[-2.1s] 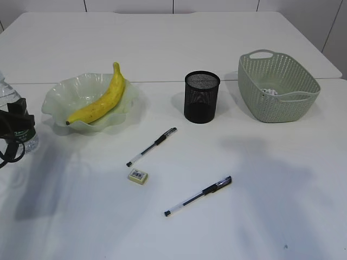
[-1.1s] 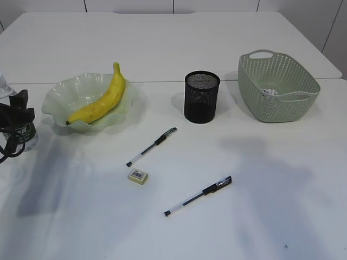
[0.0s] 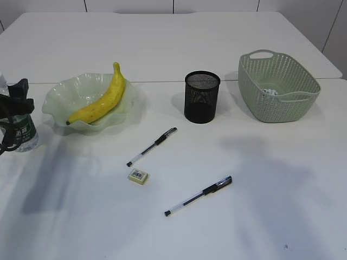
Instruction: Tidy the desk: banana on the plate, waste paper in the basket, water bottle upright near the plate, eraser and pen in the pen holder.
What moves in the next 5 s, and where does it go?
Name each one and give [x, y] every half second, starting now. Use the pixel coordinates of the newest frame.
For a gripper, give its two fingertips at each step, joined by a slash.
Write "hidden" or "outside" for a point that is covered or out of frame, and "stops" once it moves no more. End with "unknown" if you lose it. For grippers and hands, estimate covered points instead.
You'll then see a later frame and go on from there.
robot's left gripper: outside/[23, 89] outside/[14, 69] outside/[2, 47] outside outside outside outside outside outside outside outside
robot's right gripper: outside outside outside outside outside [304, 75]/[318, 73] [245, 85]/[257, 78] [215, 91]/[227, 80] [181, 135]/[191, 122] [154, 130]/[165, 119] [133, 164]/[143, 150]

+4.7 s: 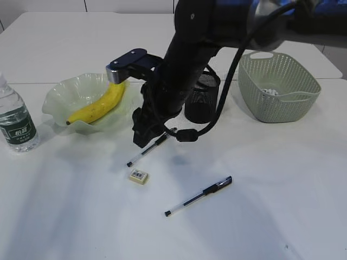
small yellow eraser: [138, 176] [138, 176] [138, 176] [138, 176] [138, 176] [138, 176] [138, 176] [138, 176] [140, 178] [141, 172] [141, 162]
robot's right gripper: [141, 143]/[152, 130] [131, 173]/[141, 158] [139, 179]/[147, 163] [135, 173]/[144, 158] [135, 178]/[144, 163] [134, 182]/[143, 167] [135, 181]/[142, 169] [136, 180]/[141, 171] [137, 180]/[141, 173] [137, 177]/[141, 170] [136, 156]/[140, 150]

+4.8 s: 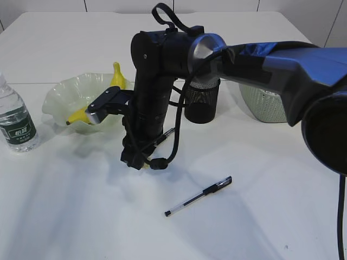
small yellow eraser: [141, 162] hidden hidden hidden [146, 49] [166, 47] [186, 45] [198, 50] [202, 64] [205, 75] [205, 80]
robot's right gripper: [138, 165]/[141, 159] [133, 149]/[138, 143] [125, 127]/[131, 121] [119, 98]/[125, 93] [141, 49]/[148, 44] [188, 30]/[196, 26] [196, 27]/[204, 25] [193, 53]/[200, 52] [205, 63]/[213, 62] [201, 76]/[208, 75] [200, 78]/[207, 77]

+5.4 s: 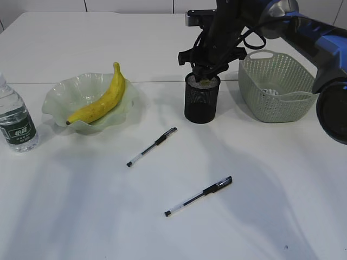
robot's right gripper: [198, 78]/[207, 77] [197, 78]/[207, 77] [198, 64]/[209, 63] [203, 43]/[214, 42] outside outside outside outside outside [295, 73]/[313, 75] [293, 97]/[312, 100]

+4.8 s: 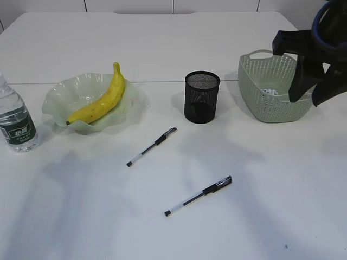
robot's right gripper: [295, 96]/[314, 99] [278, 107]/[296, 114] [232, 145]/[248, 153] [220, 161]/[233, 169] [213, 167]/[225, 175] [215, 169]/[227, 178] [219, 169]/[231, 177] [220, 169]/[232, 177] [220, 174]/[231, 182] [218, 177]/[230, 186] [214, 182]/[226, 190]

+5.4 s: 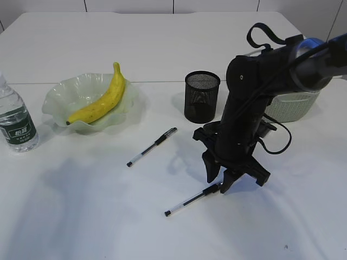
robot's right gripper: [212, 182]/[223, 190] [211, 181]/[222, 189] [212, 180]/[223, 189] [212, 179]/[223, 188] [213, 181]/[224, 189] [212, 180]/[223, 188] [211, 178]/[222, 186] [207, 171]/[217, 179] [210, 177]/[221, 185] stops

